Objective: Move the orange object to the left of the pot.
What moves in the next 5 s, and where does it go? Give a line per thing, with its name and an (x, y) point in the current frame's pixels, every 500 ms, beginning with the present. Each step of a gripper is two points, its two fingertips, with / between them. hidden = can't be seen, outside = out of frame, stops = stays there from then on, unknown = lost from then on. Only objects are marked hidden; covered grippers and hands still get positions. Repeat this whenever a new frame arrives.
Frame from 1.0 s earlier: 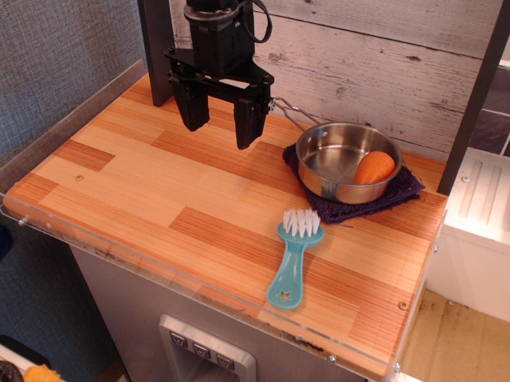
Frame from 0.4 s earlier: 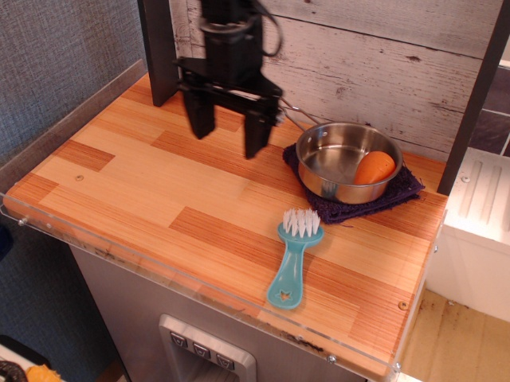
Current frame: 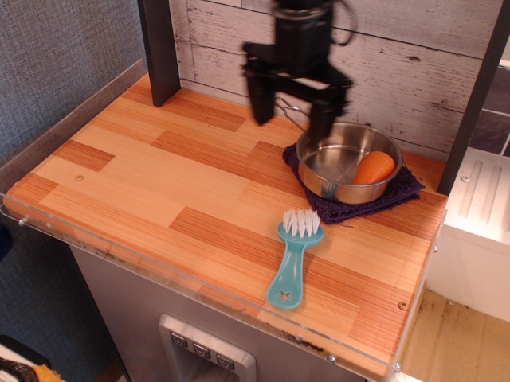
orange toy carrot: (374, 169) (373, 171) (371, 172) (364, 171) (352, 169) (318, 131) (283, 94) (189, 106) (167, 117) (173, 123) (185, 133)
black robot gripper: (264, 123)/(316, 141) (301, 137)/(353, 158) (338, 152)/(389, 176) (333, 159)/(382, 181) (324, 169)/(373, 189) (297, 134)/(339, 149) (269, 99)/(305, 109) (178, 110)/(211, 122) (157, 121)/(188, 134) (158, 112)/(191, 129) (159, 97)/(199, 121)

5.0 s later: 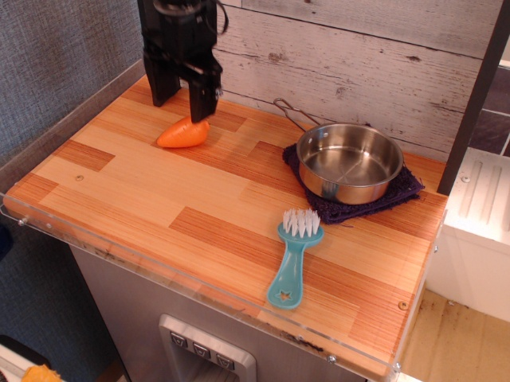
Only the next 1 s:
orange toy carrot: (185, 133) (180, 144) (173, 153)
black robot gripper: (159, 97)/(199, 121) (167, 96)/(212, 120) (195, 125)/(245, 149)

